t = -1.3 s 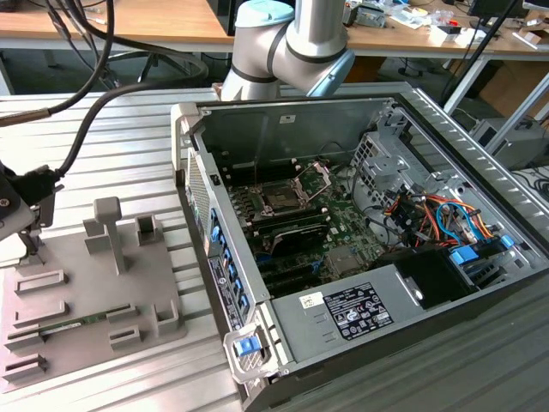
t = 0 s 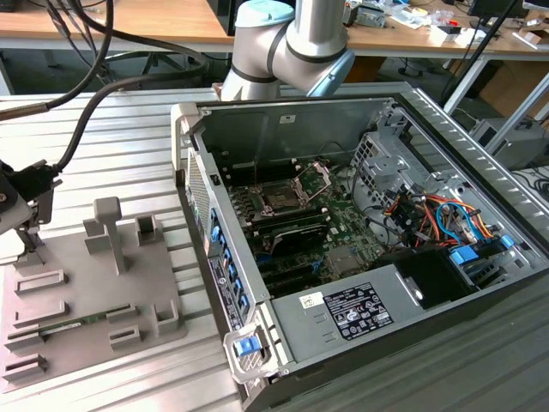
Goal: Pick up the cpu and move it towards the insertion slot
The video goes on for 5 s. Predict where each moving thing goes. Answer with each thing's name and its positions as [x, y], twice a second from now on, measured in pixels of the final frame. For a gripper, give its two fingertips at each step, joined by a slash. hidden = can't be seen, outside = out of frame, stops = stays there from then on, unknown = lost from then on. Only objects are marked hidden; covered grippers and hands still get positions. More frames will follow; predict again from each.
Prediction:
silver square CPU: [2, 246] [1, 245] [1, 243] [0, 242] [0, 241] [0, 239] [0, 238] [0, 236] [0, 234] stops
gripper: [50, 257]/[5, 268] [49, 256]/[4, 267] [49, 255]/[4, 266] [48, 254]/[3, 265] [47, 253]/[2, 264] [47, 252]/[1, 263] [46, 251]/[0, 262] [46, 250]/outside [45, 248]/outside stops

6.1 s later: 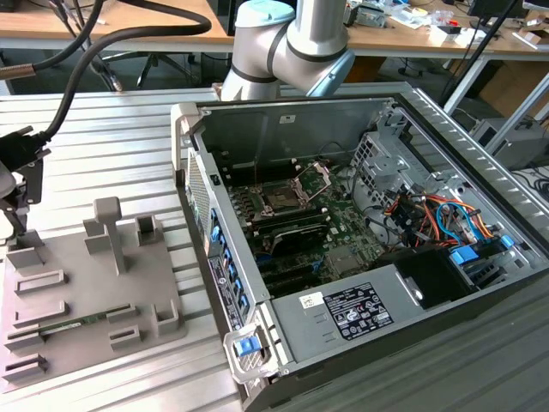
silver square CPU: [0, 227] [0, 226] [0, 224] [0, 222] [0, 220] [0, 218] [0, 216] [0, 214] stops
gripper: [42, 242]/outside [41, 241]/outside [40, 240]/outside [39, 238]/outside [38, 236]/outside [37, 235]/outside [36, 233]/outside [35, 231]/outside [34, 230]/outside stops

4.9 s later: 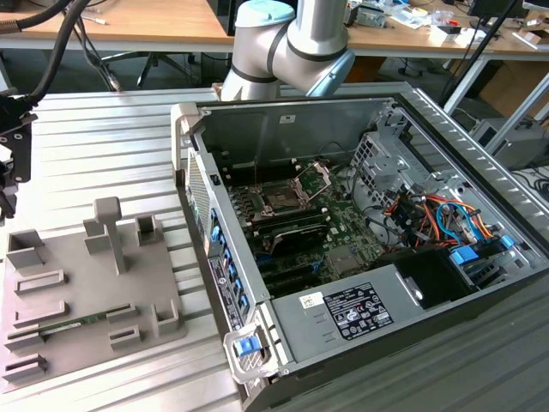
gripper: [32, 227]/outside [32, 225]/outside [31, 224]/outside [29, 221]/outside [28, 219]/outside [27, 217]/outside [26, 215]/outside [24, 212]/outside [23, 210]/outside [22, 207]/outside [20, 205]/outside

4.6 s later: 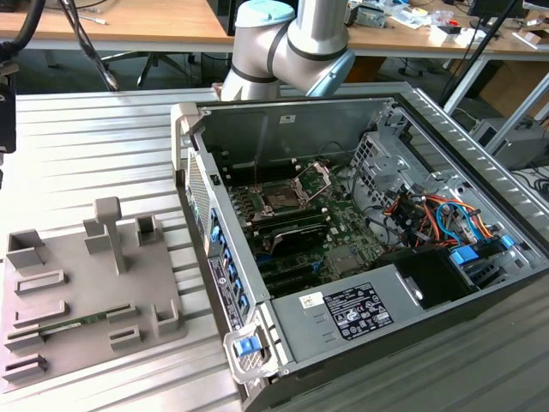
gripper: [21, 207]/outside [20, 205]/outside [19, 203]/outside [18, 202]/outside [18, 200]/outside [18, 200]/outside [22, 199]/outside [27, 199]/outside [33, 198]/outside [38, 197]/outside [44, 196]/outside

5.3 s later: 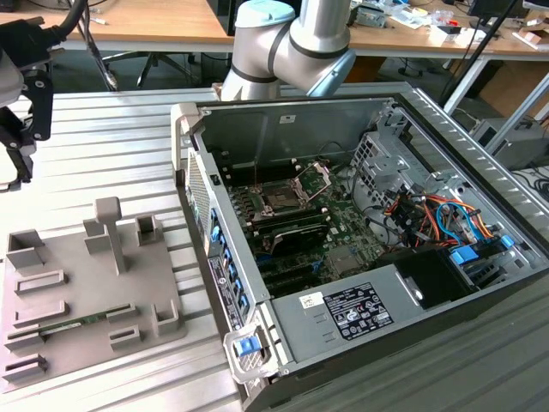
silver square CPU: [0, 173] [0, 173] [2, 172] [6, 172] [12, 171] [19, 170] [26, 169] [33, 169] [40, 168] [47, 167] [55, 166]
gripper: [46, 195]/outside [52, 194]/outside [57, 194]/[4, 204] [61, 193]/[9, 203] [66, 192]/[13, 202] [71, 191]/[19, 201] [78, 190]/[26, 200] [84, 189]/[33, 199] [90, 188]/[39, 198] [96, 187]/[46, 197] [102, 186]/[53, 195]

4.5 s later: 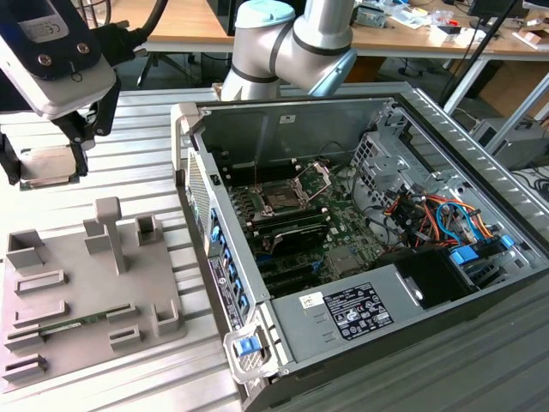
silver square CPU: [47, 167] [55, 166] [62, 165] [68, 165] [76, 164] [83, 163] [91, 162] [96, 161] [101, 161] [108, 160] [115, 159]
gripper: [96, 187]/[46, 197] [102, 186]/[53, 195] [107, 185]/[58, 195] [112, 184]/[64, 194] [119, 183]/[71, 192] [124, 182]/[77, 191] [129, 182]/[82, 191] [135, 181]/[88, 189] [139, 180]/[94, 189] [144, 179]/[99, 188] [151, 178]/[106, 186]

